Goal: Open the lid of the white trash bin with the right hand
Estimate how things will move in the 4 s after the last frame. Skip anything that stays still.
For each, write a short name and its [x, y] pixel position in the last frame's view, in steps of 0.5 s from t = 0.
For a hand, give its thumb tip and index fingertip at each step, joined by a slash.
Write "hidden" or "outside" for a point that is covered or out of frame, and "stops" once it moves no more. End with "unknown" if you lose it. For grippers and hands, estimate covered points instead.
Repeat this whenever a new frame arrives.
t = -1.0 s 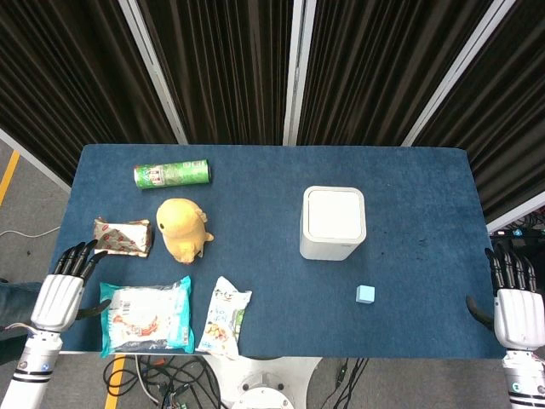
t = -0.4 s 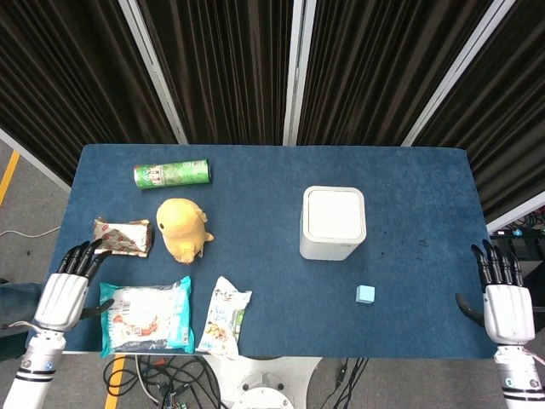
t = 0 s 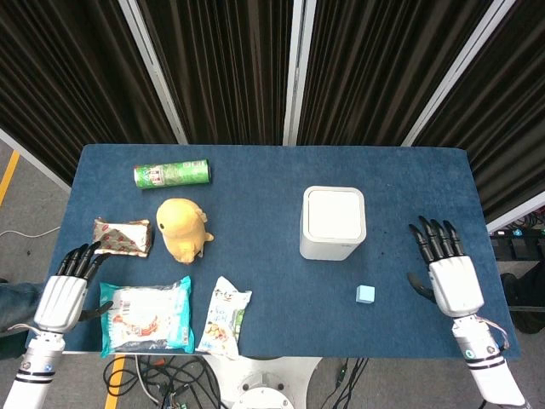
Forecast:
light blue cube: [365, 294] [365, 294] [365, 294] [365, 294] [365, 294] [365, 294] [365, 294] [375, 254] [341, 227]
left robot hand: [112, 302]/[110, 254] [106, 303]/[104, 254] [106, 304]/[104, 255] [106, 304]/[104, 255] [105, 304]/[102, 255] [99, 304]/[95, 254] [97, 304]/[92, 255] [98, 303]/[93, 254] [95, 304]/[89, 255]
right robot hand: [409, 273]/[410, 225] [348, 268]/[335, 222] [346, 270]/[332, 226] [353, 265]/[347, 222] [380, 301]/[368, 257] [373, 306]/[357, 266] [366, 304]/[356, 282] [374, 265]/[368, 246] [353, 237]/[345, 194]

